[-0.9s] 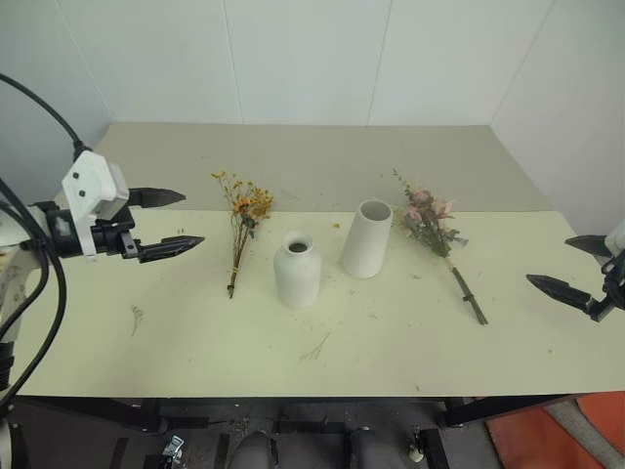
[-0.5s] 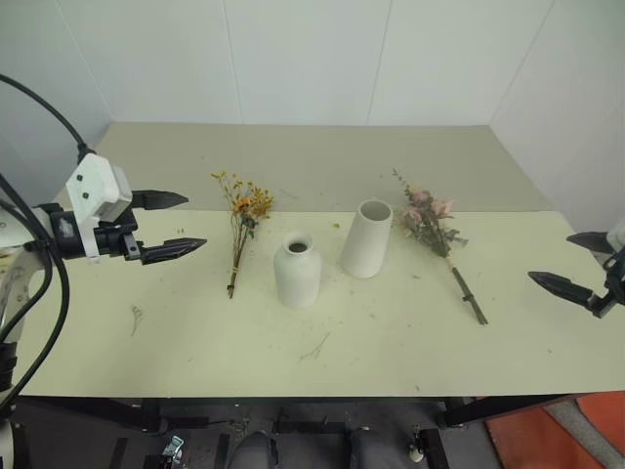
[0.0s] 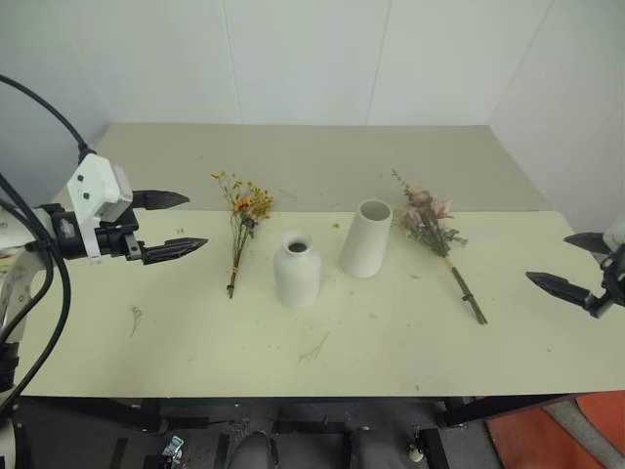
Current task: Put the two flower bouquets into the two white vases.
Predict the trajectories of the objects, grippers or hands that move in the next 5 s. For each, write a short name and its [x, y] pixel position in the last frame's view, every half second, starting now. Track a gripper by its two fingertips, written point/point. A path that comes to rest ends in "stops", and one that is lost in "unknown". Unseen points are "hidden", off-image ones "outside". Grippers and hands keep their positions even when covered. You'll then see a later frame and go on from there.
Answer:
pink rose bouquet: [436, 234] [436, 234] [437, 233] [459, 144] [480, 56] [450, 57] [418, 79] [414, 99] [373, 132] [369, 139] [372, 140]
left gripper: [190, 200]/[209, 240] [242, 186]/[252, 232] [250, 196]/[262, 241] [245, 198]/[258, 242] [231, 196]/[246, 237] [224, 198]/[239, 239] [220, 200]/[235, 241] [218, 200]/[234, 241] [207, 203]/[225, 242] [182, 216]/[212, 240] [202, 236]/[226, 249]
right gripper: [563, 239]/[525, 274] [481, 237]/[448, 259] [458, 228]/[443, 260] [467, 181]/[462, 191] [461, 92]/[456, 93] [424, 107]/[418, 107] [394, 142]/[387, 142] [396, 163]/[368, 166] [390, 186]/[358, 202] [420, 209]/[394, 243] [417, 231]/[398, 275]

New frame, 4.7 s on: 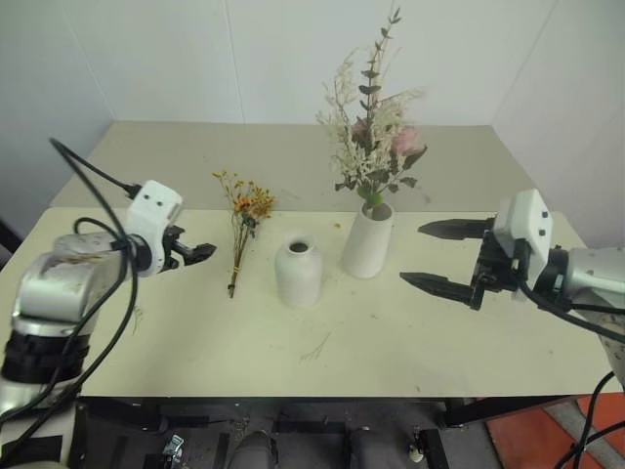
yellow flower bouquet: [243, 223] [245, 222] [249, 220] [241, 132] [239, 51] [294, 89] [310, 110] [313, 132] [299, 205] [300, 209] [301, 210]
left gripper: [185, 231]/[217, 247] [217, 241]/[234, 251] [247, 251]/[251, 254] [244, 172]/[249, 175] [255, 106]/[262, 108] [299, 167]/[304, 171] [310, 191]/[316, 194] [312, 208]/[318, 212] [287, 203]/[303, 232] [240, 211]/[258, 245] [192, 220]/[211, 261]
right gripper: [418, 230]/[399, 275] [417, 233]/[397, 276] [416, 236]/[395, 278] [421, 244]/[399, 285] [426, 250]/[403, 290] [430, 251]/[405, 291] [431, 248]/[404, 290] [433, 246]/[406, 287] [428, 249]/[401, 289] [473, 250]/[446, 290] [525, 250]/[497, 292]

